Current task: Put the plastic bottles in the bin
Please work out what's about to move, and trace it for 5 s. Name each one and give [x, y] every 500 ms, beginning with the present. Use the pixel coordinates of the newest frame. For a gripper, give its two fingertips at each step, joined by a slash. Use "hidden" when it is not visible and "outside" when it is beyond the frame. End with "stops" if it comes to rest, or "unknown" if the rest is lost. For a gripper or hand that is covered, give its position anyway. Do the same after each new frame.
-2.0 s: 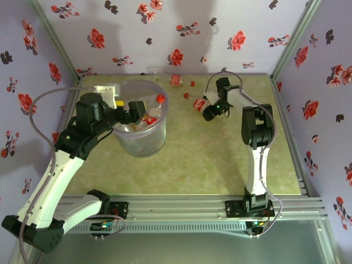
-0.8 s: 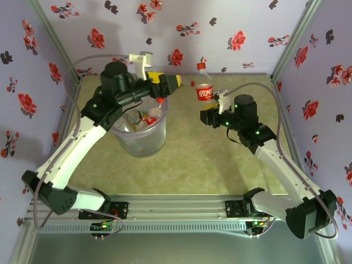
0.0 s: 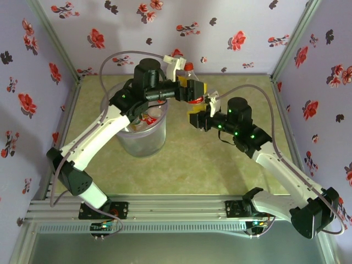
clear cola bottle with red label: [195, 98] [194, 93] [179, 80] [133, 62] [112, 76] [118, 83] [124, 88] [130, 91] [136, 93] stops
robot's left gripper: [193, 82]/[206, 86] [196, 83]/[204, 85] [182, 69]/[190, 70] [112, 43]/[123, 44] [108, 66]/[120, 68] [119, 75]/[131, 78] [127, 74]/[138, 79] [132, 82]/[150, 93] [131, 76]/[150, 87] [133, 87]/[148, 93] [126, 79]/[146, 85]
robot's right gripper: [188, 113]/[193, 109] [187, 111]/[194, 105] [198, 107]/[214, 98] [205, 104]/[223, 99] [204, 105]/[222, 101] [204, 107]/[221, 103] [204, 108]/[221, 104] [203, 108]/[220, 104] [201, 109]/[217, 105] [201, 109]/[217, 105] [201, 105]/[218, 101]

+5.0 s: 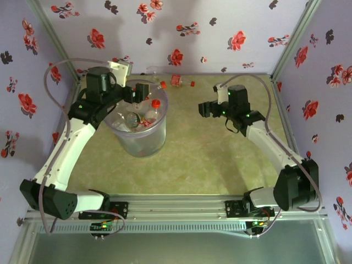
clear cola bottle with red label: [172, 80] [172, 80] [172, 80] [172, 80] [168, 80] [166, 80] [163, 82] [159, 84] [158, 84] [155, 85] [154, 83]
robot's left gripper: [127, 79]/[146, 85] [122, 87]/[142, 88] stops
robot's right gripper: [201, 105]/[218, 101] [198, 95]/[212, 88] [196, 78]/[205, 83] [190, 72]/[197, 79] [181, 80]/[189, 83] [177, 86]/[187, 88] [171, 91]/[181, 91] [170, 89]/[178, 89] [168, 91]/[176, 92] [166, 93]/[173, 94] [166, 93]/[173, 95]

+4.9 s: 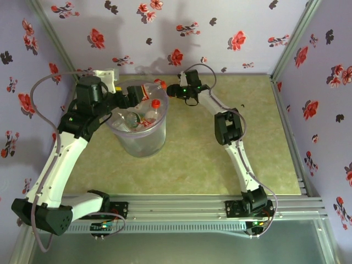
clear cola bottle with red label: [154, 83] [153, 84] [153, 83] [168, 86] [186, 54] [167, 59] [165, 64] [153, 57] [122, 61] [122, 81] [136, 95]
robot's left gripper: [121, 89]/[140, 88] [121, 89]/[140, 88] [120, 89]/[140, 88] [120, 86]/[139, 85] [129, 71]/[144, 66] [152, 59]/[164, 54] [149, 52]/[158, 45] [145, 46]/[150, 42] [96, 33]/[105, 29] [117, 64]/[128, 65] [142, 75]/[151, 80]
robot's right gripper: [166, 93]/[173, 95] [166, 94]/[171, 96] [167, 96]/[170, 97] [183, 98]/[187, 99] [203, 77]/[207, 77] [189, 85]/[193, 84] [186, 92]/[190, 91] [184, 96]/[195, 89] [215, 87]/[229, 86] [215, 95]/[229, 95] [214, 98]/[228, 99]

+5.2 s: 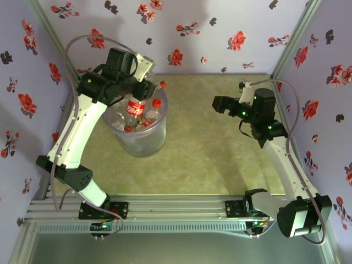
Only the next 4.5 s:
clear cola bottle with red label: [139, 98] [134, 102] [124, 103] [116, 105] [115, 108] [113, 111] stops
robot's left gripper: [142, 82]/[152, 88] [135, 77]/[155, 89] [80, 74]/[106, 72] [62, 124]/[81, 111] [77, 128]/[94, 117] [87, 119]/[106, 113] [84, 116]/[105, 112] [90, 129]/[109, 124] [91, 126]/[110, 122] [92, 126]/[111, 122]
robot's right gripper: [214, 98]/[228, 99] [214, 99]/[228, 100] [218, 100]/[234, 101] [237, 113]/[257, 118] [239, 127]/[258, 132] [241, 119]/[259, 124] stops

